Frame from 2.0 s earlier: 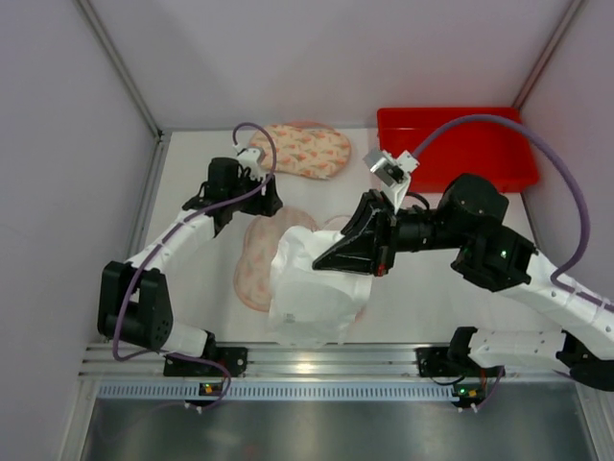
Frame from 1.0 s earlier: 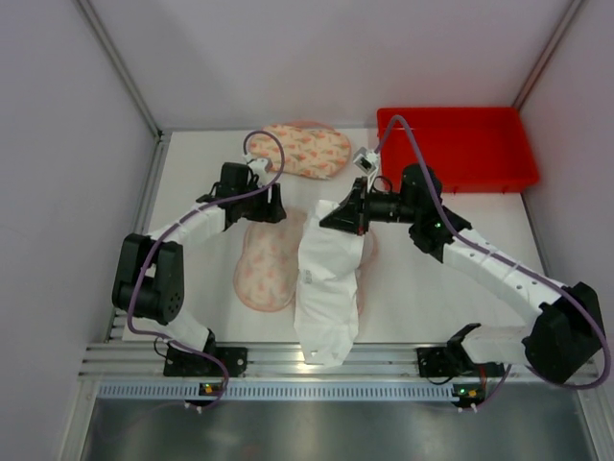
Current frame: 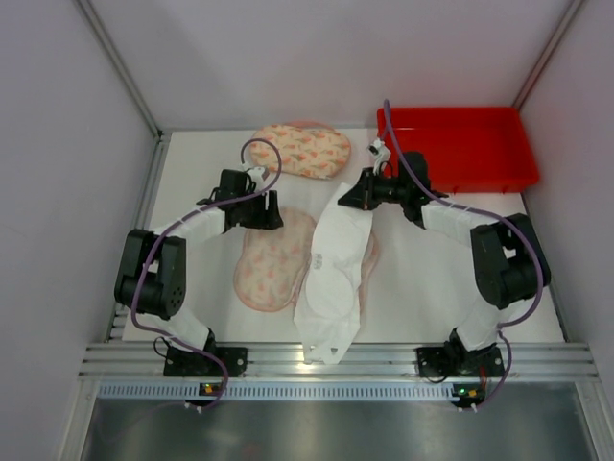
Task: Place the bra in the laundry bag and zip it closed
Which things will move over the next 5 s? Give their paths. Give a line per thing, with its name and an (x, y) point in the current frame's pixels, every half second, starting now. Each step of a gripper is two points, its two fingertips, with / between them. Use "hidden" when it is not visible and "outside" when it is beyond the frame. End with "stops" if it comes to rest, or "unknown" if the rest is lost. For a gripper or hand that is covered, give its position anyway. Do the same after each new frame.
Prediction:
robot's left gripper: (264, 222)/(282, 224) (263, 222)/(281, 223) (261, 223)/(280, 224) (259, 212)/(278, 215) (264, 217)/(279, 226) (286, 289)/(285, 305) (301, 342)/(292, 352) (314, 351)/(304, 359) (315, 363)/(315, 363) (322, 343)/(322, 343) (331, 272)/(331, 272)
robot's right gripper: (339, 201)/(339, 201) (346, 200)/(346, 200) (343, 211)/(364, 204) (348, 207)/(359, 198) (327, 266)/(333, 265) (323, 259)/(331, 256) (331, 239)/(345, 232) (341, 238)/(355, 229) (343, 235)/(359, 228) (344, 236)/(359, 228) (353, 228)/(369, 222)

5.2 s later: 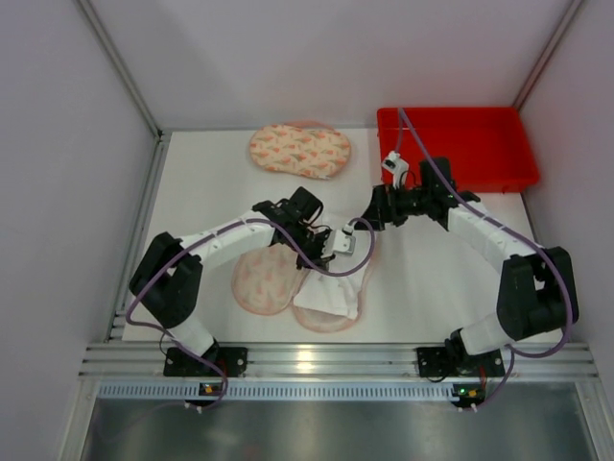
white bra: (336, 272) (336, 272) (336, 272) (336, 272) (336, 272) (336, 272) (336, 271) (337, 267) (333, 277) stops
robot's left gripper: (328, 272)/(328, 272) (325, 257)/(323, 270) (322, 252)/(323, 269) (318, 247)/(320, 265) (306, 257)/(311, 268) (305, 262)/(311, 272) (306, 262)/(312, 272) (302, 263)/(309, 271) (281, 259)/(290, 260) stops
robot's right gripper: (355, 226)/(371, 220) (369, 206)/(389, 202) (358, 203)/(375, 198) (357, 217)/(368, 212) (359, 212)/(361, 211) (360, 209)/(369, 204) (365, 216)/(368, 215) (364, 205)/(364, 205) (351, 255)/(351, 255) (345, 246)/(354, 234) (358, 231)/(366, 228)

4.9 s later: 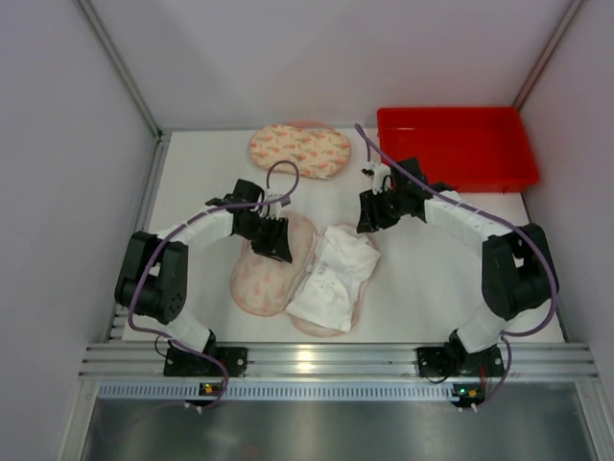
white bra: (333, 280) (333, 280) (333, 280) (333, 280) (333, 280) (333, 280) (332, 280) (322, 275) (300, 264) stops
peach floral laundry bag: (303, 272) (303, 272) (303, 272) (303, 272) (303, 272) (303, 272) (303, 271) (296, 262) (282, 249) (297, 262) (295, 261)
robot's left gripper: (283, 259)/(292, 260) (284, 258)/(292, 259) (284, 258)/(292, 259) (273, 251)/(282, 251) (263, 246)/(273, 246) (230, 250)/(239, 250) (246, 259)/(250, 259) (233, 229)/(233, 229) (258, 211)/(258, 211) (315, 272)/(315, 272) (316, 280)/(322, 282)
robot's right gripper: (358, 230)/(367, 227) (358, 240)/(366, 237) (362, 239)/(362, 239) (338, 243)/(338, 243) (324, 274)/(333, 262) (373, 253)/(390, 252) (375, 254)/(394, 256) (375, 252)/(394, 253) (374, 252)/(393, 253) (373, 253)/(392, 255) (375, 241)/(394, 243)

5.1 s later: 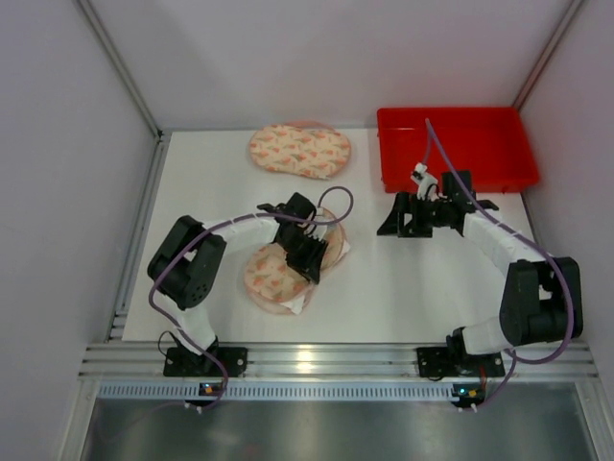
white bra: (297, 261) (284, 253) (284, 253) (285, 262) (286, 278) (283, 273) (301, 270) (321, 273) stops
peach floral laundry bag: (295, 260) (282, 250) (282, 250) (284, 259) (286, 276) (284, 271) (303, 269) (322, 273) stops
robot's left gripper: (311, 278)/(318, 282) (283, 246)/(290, 271) (228, 235)/(243, 244) (199, 242)/(216, 244) (218, 265)/(227, 262) (234, 264)/(234, 264) (279, 213)/(280, 213) (286, 198)/(293, 199) (270, 243)/(280, 245) (290, 271)/(299, 274) (289, 277)/(289, 277)
robot's right gripper: (379, 232)/(398, 234) (371, 195)/(389, 196) (298, 181)/(308, 177) (296, 208)/(304, 206) (335, 251)/(342, 249) (343, 243)/(356, 241) (343, 243)/(354, 242) (350, 260)/(356, 260) (347, 250)/(361, 249) (352, 251)/(373, 251) (352, 253)/(372, 252)

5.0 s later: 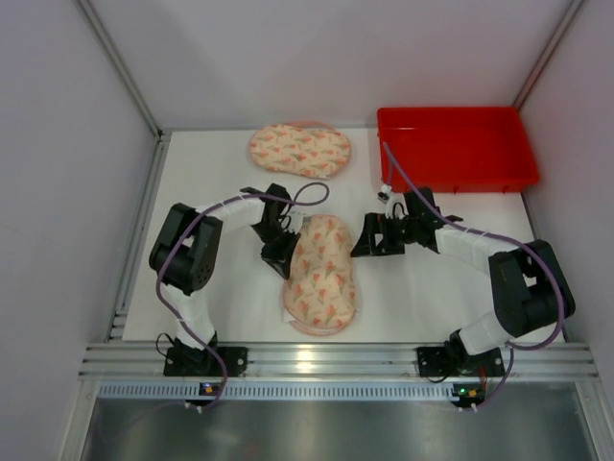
white bra: (319, 275) (310, 275) (305, 267) (301, 257) (296, 250) (291, 255) stops
peach floral laundry bag: (320, 275) (311, 275) (306, 267) (302, 257) (297, 250) (292, 255) stops
robot's left gripper: (287, 277)/(287, 277) (280, 274)/(280, 274) (280, 270)/(280, 270) (274, 263)/(275, 262) (242, 205)/(261, 216) (299, 270)/(293, 298) (341, 282)/(333, 302) (334, 282)/(327, 299) (329, 284)/(322, 300) (321, 291)/(318, 298) (317, 297)/(317, 297)
robot's right gripper: (352, 254)/(372, 253) (344, 261)/(359, 264) (329, 276)/(339, 281) (324, 275)/(324, 276) (314, 263)/(314, 263) (312, 270)/(312, 270) stops

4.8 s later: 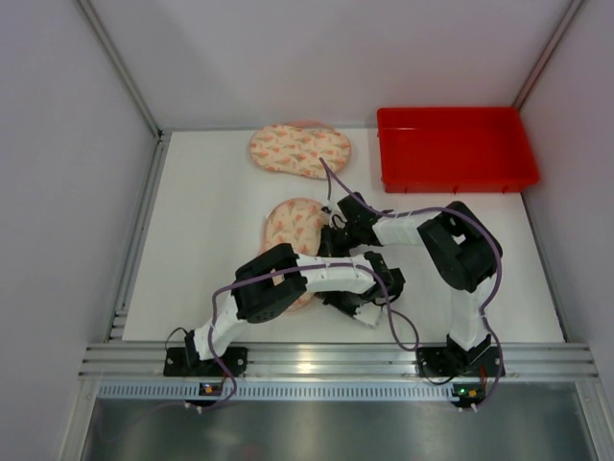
white bra: (291, 255) (292, 258) (290, 261) (287, 264) (284, 267) (285, 266) (291, 262) (286, 265) stops
peach floral laundry bag: (292, 255) (293, 258) (291, 261) (288, 263) (285, 265) (286, 264) (291, 260) (286, 263) stops
robot's left gripper: (316, 295)/(316, 295) (317, 313)/(317, 313) (322, 319)/(322, 319) (333, 295)/(333, 295) (329, 301)/(329, 301) (322, 316)/(322, 316) (338, 278)/(338, 278) (338, 285)/(338, 285) (336, 289)/(336, 289) (341, 279)/(338, 290) (302, 248)/(309, 285)
robot's right gripper: (313, 271)/(313, 271) (316, 269)/(316, 269) (309, 259)/(322, 262) (324, 272)/(334, 275) (325, 270)/(325, 270) (319, 258)/(331, 260) (333, 262)/(348, 269) (335, 263)/(335, 263) (331, 262)/(344, 272) (332, 272)/(332, 272) (329, 270)/(329, 270)

